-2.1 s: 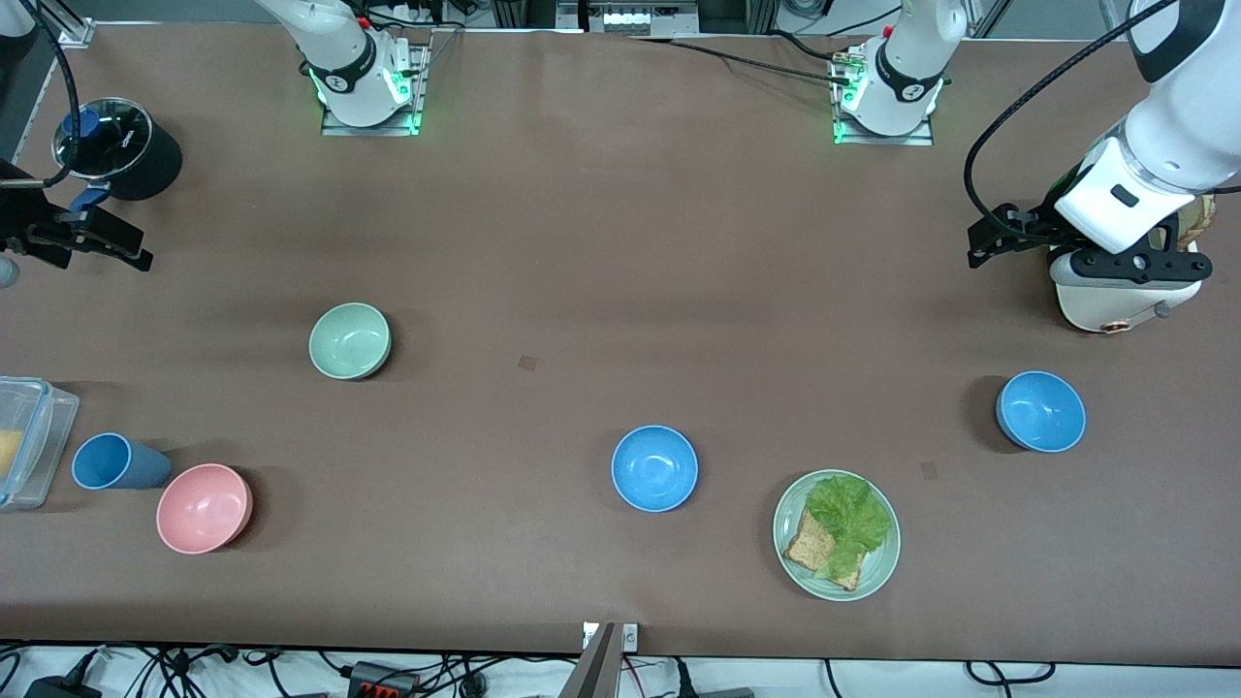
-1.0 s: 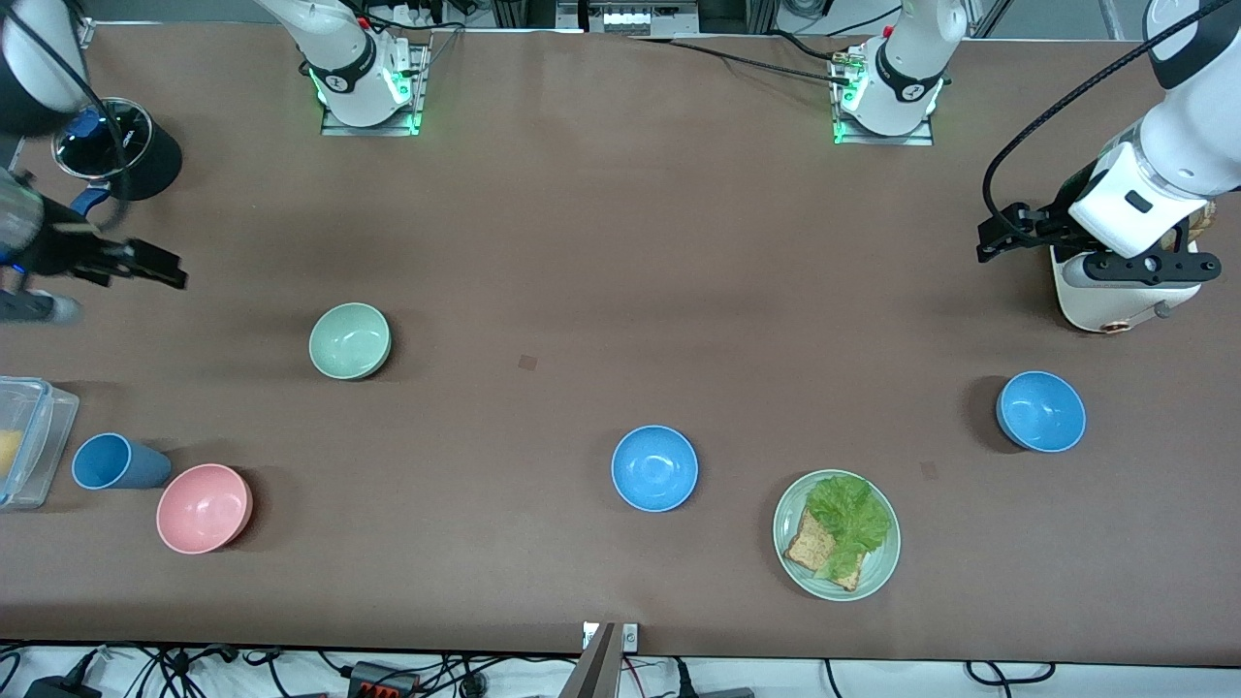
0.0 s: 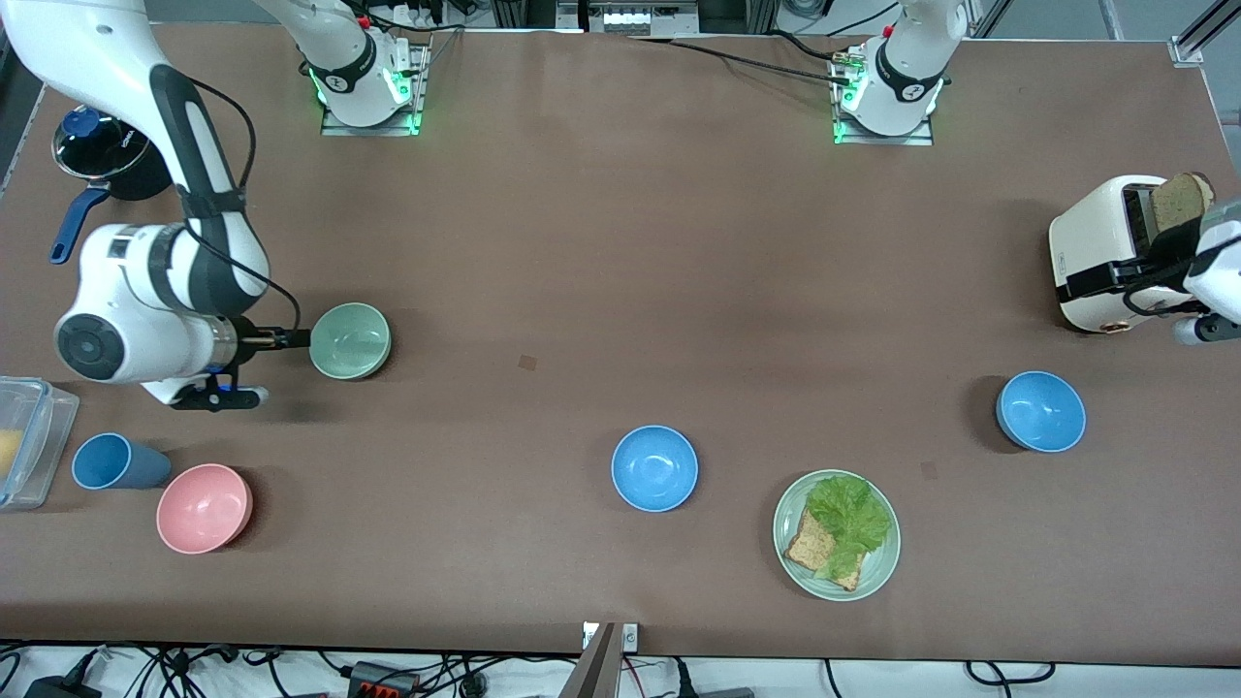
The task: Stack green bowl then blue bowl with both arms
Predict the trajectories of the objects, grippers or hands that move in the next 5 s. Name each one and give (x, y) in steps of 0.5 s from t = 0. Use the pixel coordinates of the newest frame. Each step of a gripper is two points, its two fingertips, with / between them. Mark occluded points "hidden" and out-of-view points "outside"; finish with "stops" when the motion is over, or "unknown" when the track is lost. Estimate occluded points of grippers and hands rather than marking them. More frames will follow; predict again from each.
green bowl: (349, 341) (349, 341) (354, 340) (383, 342) (485, 332) (616, 291) (652, 293) stops
blue bowl: (1041, 411) (1041, 411) (1041, 411) (1041, 411) (1041, 411) (1041, 411) (1041, 411) (1037, 407) (1021, 388) (983, 359) (895, 340)
robot's left gripper: (1060, 296)/(1121, 288) (1077, 319)/(1134, 323) (1061, 370)/(1116, 379) (1065, 410)/(1125, 423) (1058, 428)/(1115, 442) (1055, 420)/(1110, 432) (1045, 418)/(1090, 429) (1066, 421)/(1072, 422) (1049, 405)/(1052, 406) (1026, 374)/(1028, 375) (921, 350)/(924, 351)
robot's right gripper: (250, 337)/(303, 337) (283, 344)/(332, 344) (309, 339)/(332, 338) (329, 343)/(332, 342) (446, 338)/(449, 338) (582, 289)/(584, 288) (613, 291)/(615, 291) (617, 287)/(640, 287) (507, 325)/(568, 326) (379, 351)/(442, 363) (199, 359)/(262, 374)

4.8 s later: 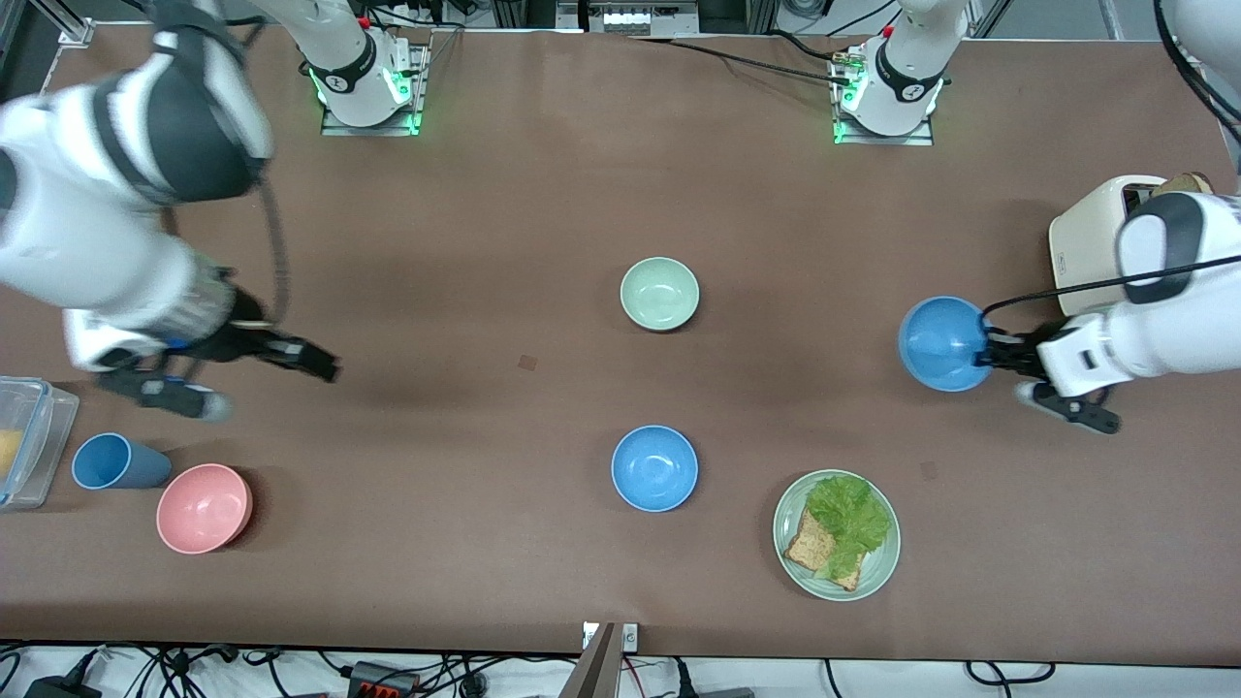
blue bowl: (946, 343) (825, 335) (727, 319) (679, 295) (667, 285) stops
robot's left gripper: (978, 362)/(981, 363) (848, 333)/(851, 333) (752, 315)/(754, 314) (702, 286)/(705, 285) (700, 280)/(702, 279) (694, 280)/(696, 280) (697, 286)/(702, 285) (702, 292)/(725, 286) (744, 310)/(770, 306) (791, 320)/(831, 325) (914, 310)/(973, 320)
robot's right gripper: (273, 355)/(334, 375) (119, 346)/(184, 358) (48, 311)/(123, 319) (41, 307)/(116, 313) (61, 275)/(136, 280) (72, 266)/(146, 271) stops

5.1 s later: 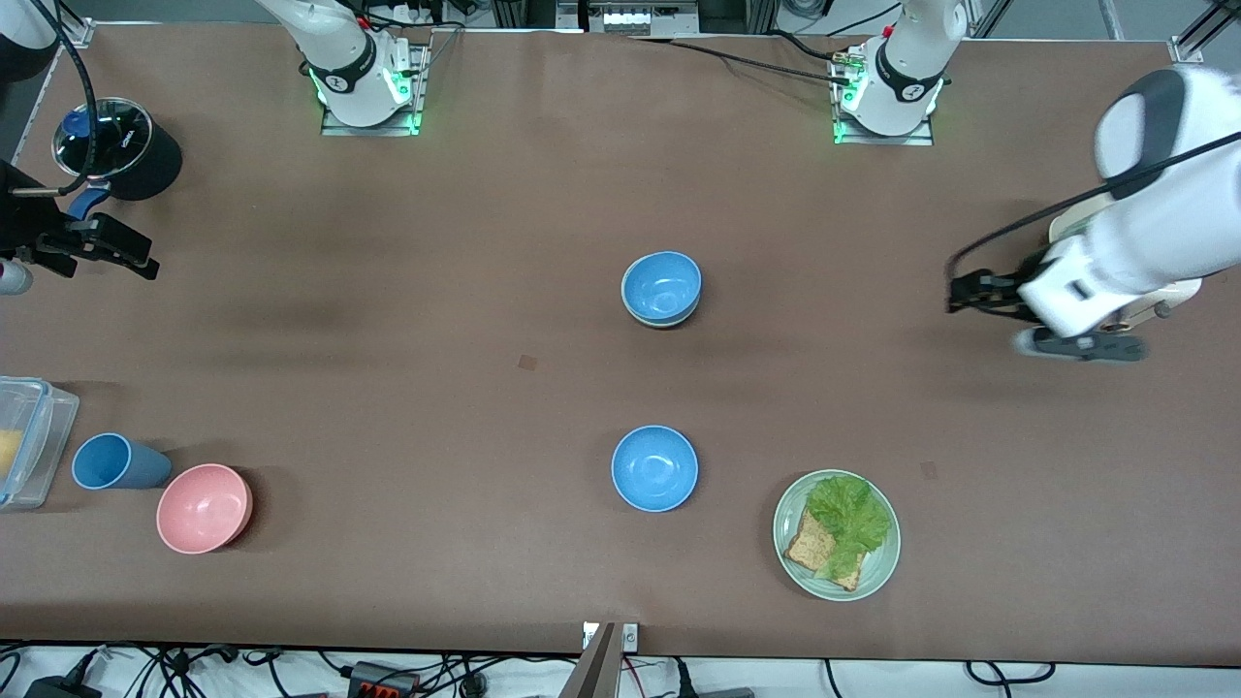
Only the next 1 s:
robot's left gripper: (949, 307)/(1012, 314) (996, 277)/(1064, 280) (974, 252)/(1046, 260)

